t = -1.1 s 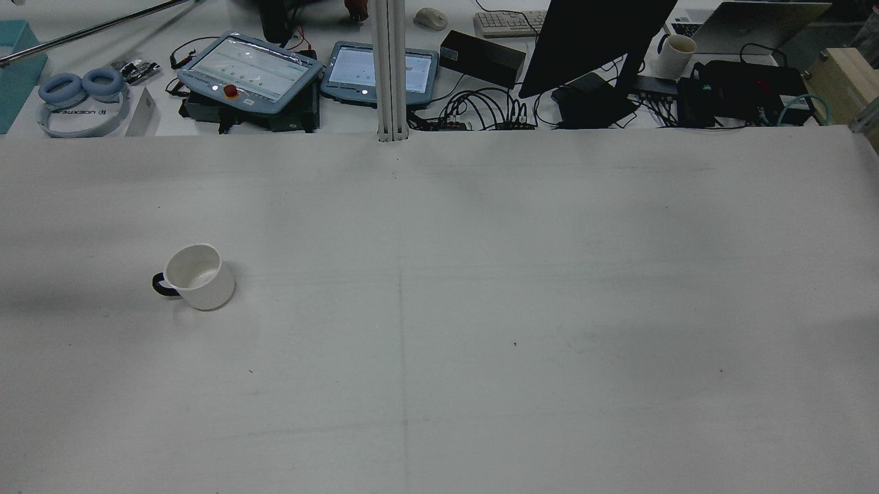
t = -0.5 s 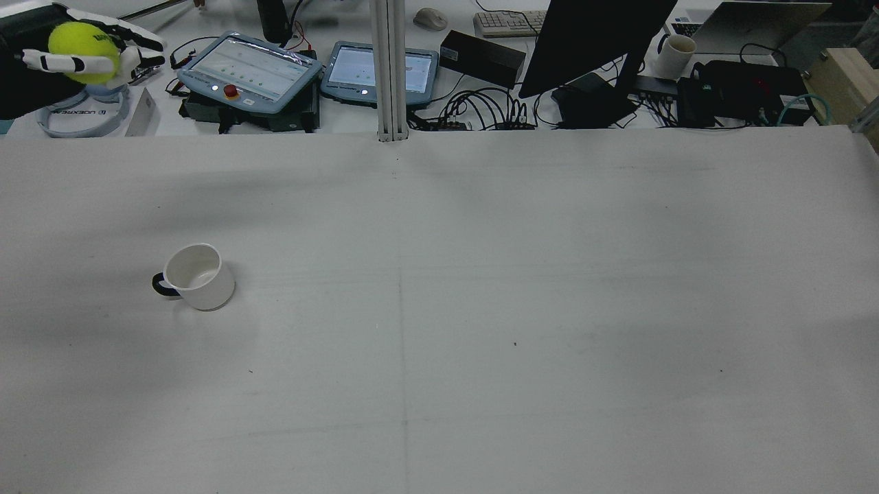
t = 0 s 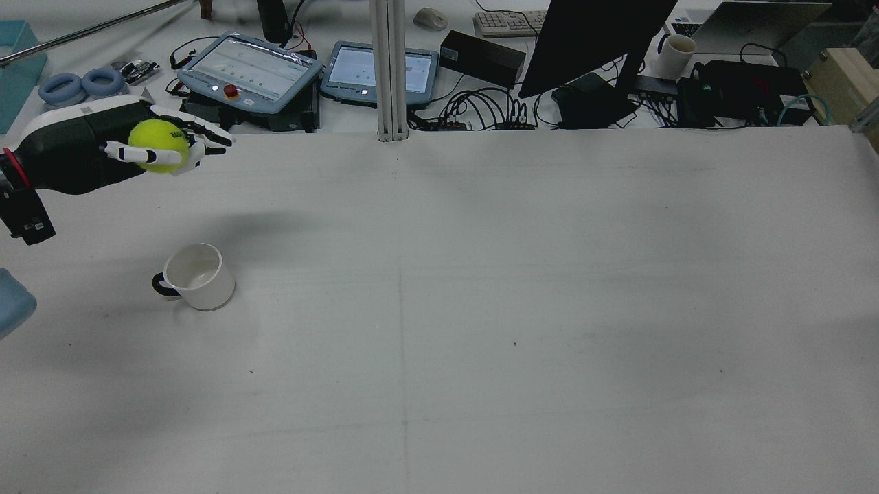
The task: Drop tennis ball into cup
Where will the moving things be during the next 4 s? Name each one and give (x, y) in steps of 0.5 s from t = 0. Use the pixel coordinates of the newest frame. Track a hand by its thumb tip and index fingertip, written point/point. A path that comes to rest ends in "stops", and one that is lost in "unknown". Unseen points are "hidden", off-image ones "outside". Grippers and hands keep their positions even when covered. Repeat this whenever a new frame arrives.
yellow tennis ball: (159, 145) (174, 184) (161, 197) (148, 209) (156, 224) (178, 240) (189, 255) (195, 269) (198, 275)
robot hand: (180, 158)/(180, 170) (195, 199)/(197, 203) (183, 210)/(187, 213) (171, 221)/(176, 223) (169, 226)/(178, 214) (174, 227)/(188, 195) outside outside outside

